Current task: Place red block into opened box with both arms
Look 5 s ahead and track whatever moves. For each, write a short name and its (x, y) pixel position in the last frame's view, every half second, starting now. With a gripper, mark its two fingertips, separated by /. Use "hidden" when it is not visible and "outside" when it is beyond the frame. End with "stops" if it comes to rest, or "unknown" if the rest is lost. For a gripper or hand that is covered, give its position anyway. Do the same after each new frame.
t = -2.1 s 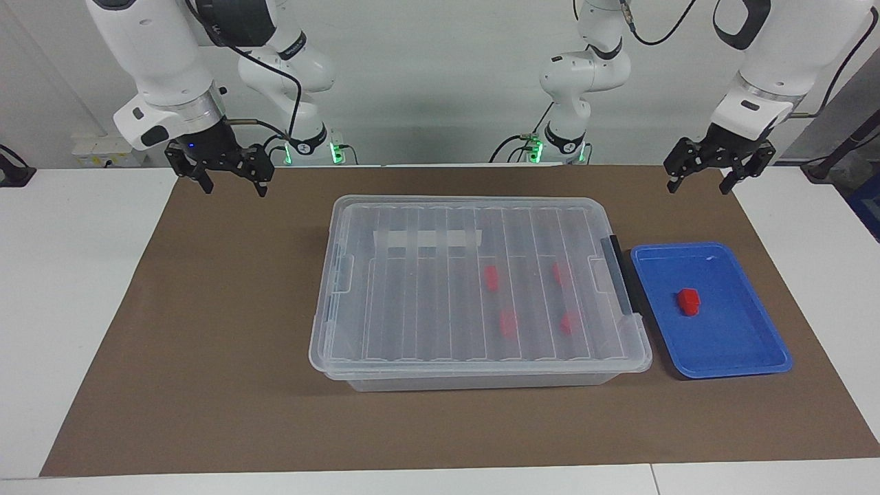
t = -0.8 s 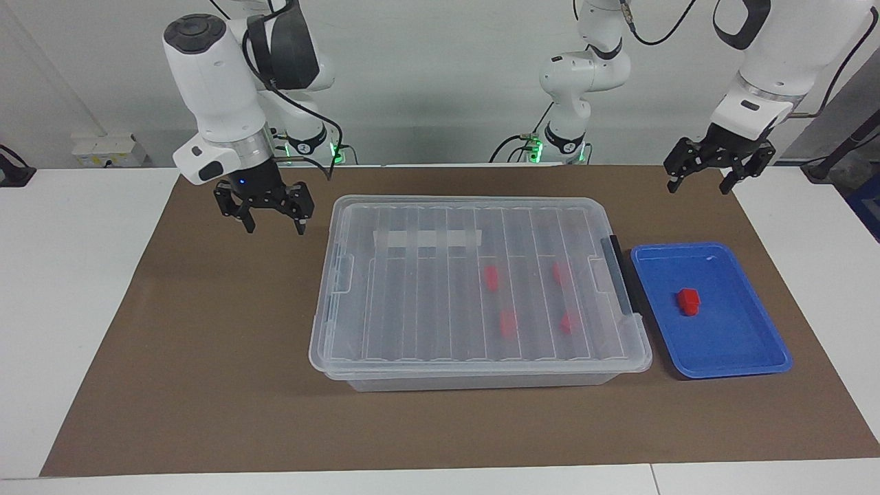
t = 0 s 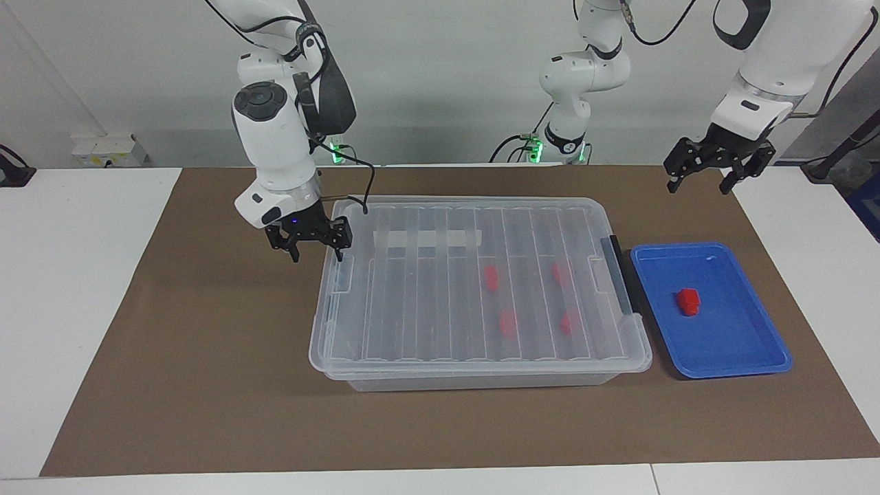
clear plastic lid: (476, 285) (471, 285) (443, 285) (408, 285) (376, 285) (361, 285) stops
red block: (689, 301) (689, 301) (689, 301) (689, 301) (689, 301) (689, 301) (689, 301) (690, 302) (693, 302) (693, 302) (697, 281)
robot's left gripper: (675, 189)/(723, 189) (675, 189)/(723, 189) (675, 189)/(723, 189) (698, 182)/(744, 179) (709, 213)/(752, 208) (698, 275)/(737, 271) (674, 294)/(711, 294) (681, 296)/(718, 298) (685, 300)/(706, 302) (686, 301)/(700, 302) (689, 277)/(703, 276)
robot's right gripper: (298, 259)/(339, 258) (293, 261)/(330, 261) (267, 265)/(305, 264) (234, 268)/(273, 264) (200, 269)/(241, 262) (188, 269)/(229, 261) (181, 268)/(222, 260) (182, 258)/(228, 251) (207, 230)/(256, 230) (206, 200)/(257, 203) (203, 189)/(254, 193)

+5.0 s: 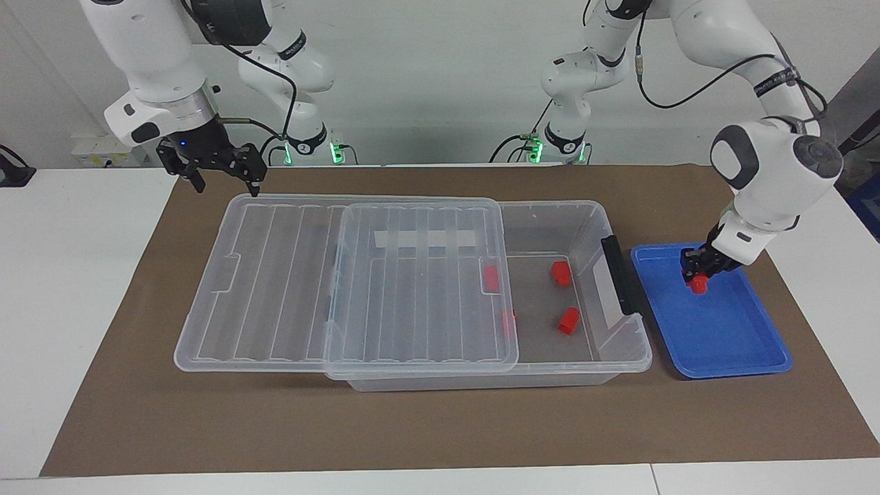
clear plastic lid: (355, 285) (355, 285) (355, 285) (355, 285) (355, 285) (355, 285) (355, 285) (355, 285) (355, 285) (355, 285) (388, 285)
red block: (698, 282) (660, 257) (600, 277) (570, 284) (551, 288) (540, 299) stops
robot's left gripper: (689, 278)/(703, 277) (650, 254)/(663, 249) (588, 280)/(599, 272) (552, 282)/(563, 275) (541, 289)/(552, 283) (531, 303)/(542, 297) (530, 304)/(542, 298) (529, 304)/(551, 292) (573, 280)/(599, 266) (653, 239)/(689, 231) (687, 202)/(734, 195)
robot's right gripper: (204, 189)/(254, 193) (201, 189)/(251, 193) (201, 189)/(251, 193) (200, 189)/(249, 193) (197, 192)/(247, 197) (190, 213)/(234, 218) (162, 240)/(195, 245) (152, 274)/(180, 278) (169, 279)/(182, 281) (183, 281)/(183, 281) (227, 286)/(228, 286)

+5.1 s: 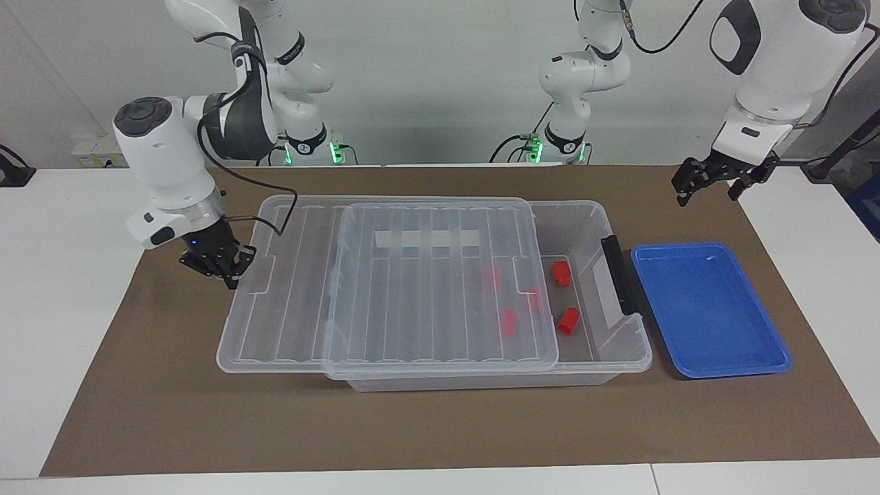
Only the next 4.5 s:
clear plastic lid: (392, 285) (436, 285) (467, 285) (471, 285) stops
robot's left gripper: (685, 202)/(733, 196) (668, 204)/(713, 200) (662, 187)/(709, 186) (642, 187)/(689, 188) stops
robot's right gripper: (233, 286)/(234, 286) (289, 281)/(289, 281) (313, 276)/(314, 276) (316, 275)/(317, 275) (317, 274)/(317, 274) (260, 249)/(272, 249) (212, 210)/(261, 212) (207, 182)/(257, 188) stops

